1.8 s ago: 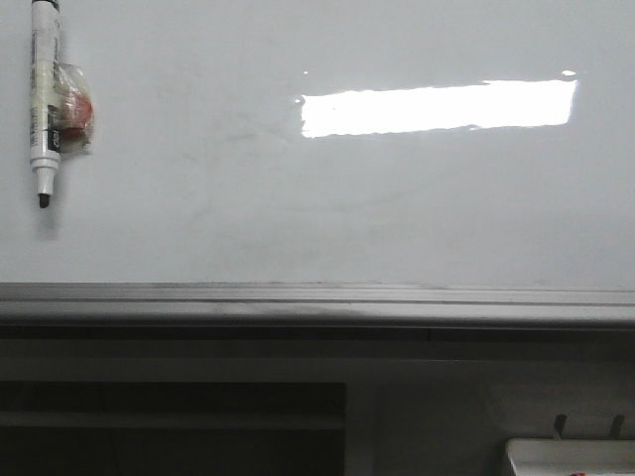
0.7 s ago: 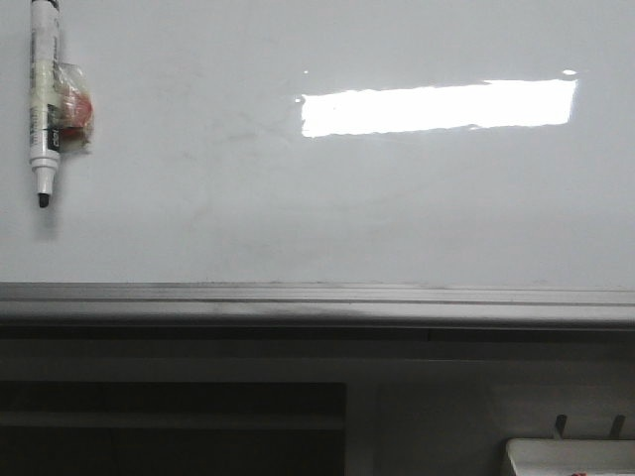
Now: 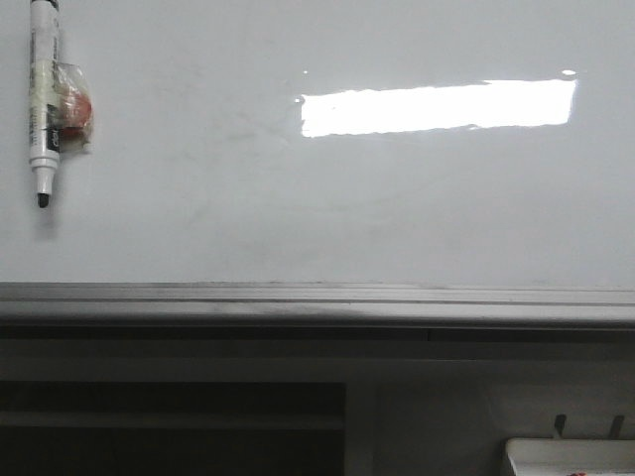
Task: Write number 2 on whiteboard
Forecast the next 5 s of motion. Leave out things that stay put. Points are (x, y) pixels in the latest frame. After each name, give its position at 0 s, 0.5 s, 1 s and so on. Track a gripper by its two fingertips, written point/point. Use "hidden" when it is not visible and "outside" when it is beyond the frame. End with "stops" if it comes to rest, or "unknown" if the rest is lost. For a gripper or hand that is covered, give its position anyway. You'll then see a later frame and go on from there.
white marker with taped red magnet: (48, 100) (48, 100) (48, 100) (48, 100) (48, 100) (48, 100) (48, 100) (62, 77) (106, 33) (138, 89) (171, 145)
left gripper: outside outside outside outside outside (16, 79)/(15, 125) (59, 121)/(90, 133) (62, 103)/(81, 114) (87, 65)/(110, 95) (105, 115)/(128, 159) (124, 166)/(147, 224)

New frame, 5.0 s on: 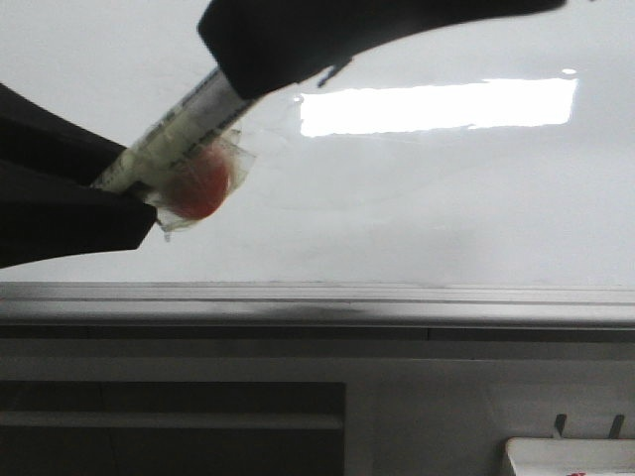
white marker with taped red magnet: (172, 146) (174, 118) (176, 90) (234, 25) (245, 6) (260, 1) (290, 1) (316, 2) (295, 6) (280, 27) (270, 77)
left gripper: (124, 167)/(147, 225) (102, 130)/(124, 220) (79, 92)/(100, 214) outside outside outside outside outside outside outside outside
right gripper: (222, 65)/(243, 71) (224, 59)/(245, 64) (226, 53)/(246, 58) outside outside outside outside outside outside outside (294, 79)/(310, 81)

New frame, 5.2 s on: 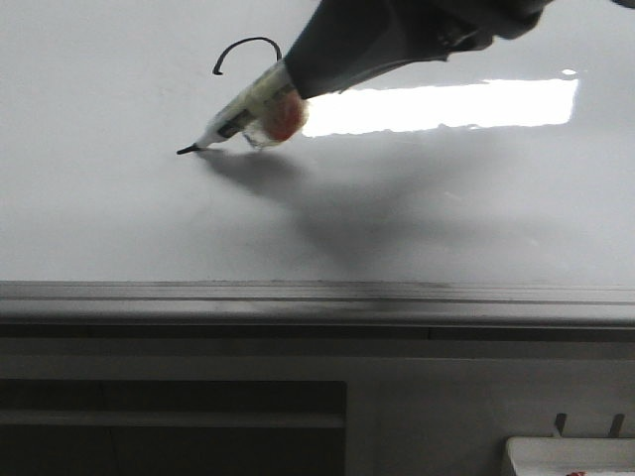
white marker with taped red magnet: (266, 97) (233, 90) (200, 83) (159, 91) (123, 105) (116, 96) (79, 110) (42, 125) (52, 130) (60, 128) (67, 127)
left gripper: outside outside outside outside (91, 118)/(126, 211) (91, 129)/(130, 189) (72, 146)/(105, 185) (52, 163)/(80, 182) outside outside outside
right gripper: (294, 79)/(310, 81) (264, 64)/(283, 66) (235, 48)/(256, 51) (195, 47)/(220, 48) (150, 56)/(197, 50) (121, 46)/(213, 30) outside outside outside outside outside

